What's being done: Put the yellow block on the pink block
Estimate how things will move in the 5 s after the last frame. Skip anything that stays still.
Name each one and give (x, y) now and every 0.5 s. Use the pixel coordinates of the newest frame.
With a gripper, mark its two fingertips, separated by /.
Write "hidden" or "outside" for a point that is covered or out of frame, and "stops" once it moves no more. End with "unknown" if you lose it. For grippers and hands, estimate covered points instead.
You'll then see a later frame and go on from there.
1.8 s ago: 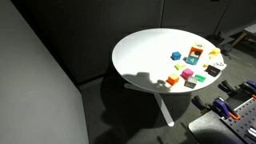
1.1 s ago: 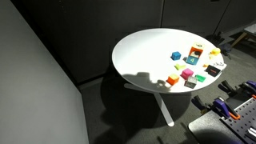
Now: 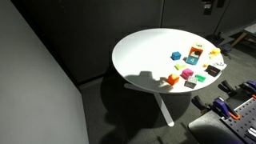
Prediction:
gripper: (221, 8)/(209, 15) (216, 15)/(204, 22) (214, 19)/(202, 25) (215, 22)/(203, 28) (216, 23)/(204, 29) (216, 24)/(204, 29) (209, 30)/(197, 36) (200, 36)/(189, 41) (195, 42)/(184, 47) (195, 49)/(184, 53) (196, 52)/(185, 56)

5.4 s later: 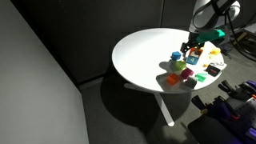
gripper: (196, 53)/(184, 57) (193, 55)/(182, 59) (190, 57)/(180, 61) (187, 59)/(177, 62) (185, 60)/(175, 64) (185, 62)/(176, 65) (185, 62)/(176, 65) (185, 62)/(176, 65) (185, 62)/(176, 65) (186, 62)/(176, 66) (183, 64)/(177, 66)

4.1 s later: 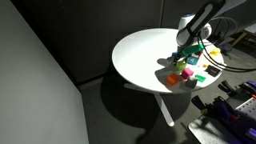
yellow block: (181, 65) (180, 64) (179, 63) (179, 62) (183, 62) (187, 63) (189, 64) (189, 65) (188, 66) stops
gripper: (185, 62)/(176, 65) (185, 63)/(176, 66) (182, 63)/(177, 65) (182, 61)/(177, 63) (185, 60)/(179, 62) (190, 61)/(184, 63) (192, 62)/(187, 65) (192, 62)/(187, 65) (191, 64)/(186, 67) stops

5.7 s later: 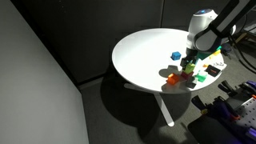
gripper: (193, 63)/(184, 69) (192, 62)/(182, 68) (194, 59)/(184, 65) (199, 56)/(187, 61) (205, 49)/(192, 53) (206, 40)/(192, 44) (209, 33)/(194, 38) (217, 27)/(202, 31) (227, 22)/(210, 27) (232, 20)/(215, 25) (232, 20)/(216, 25)

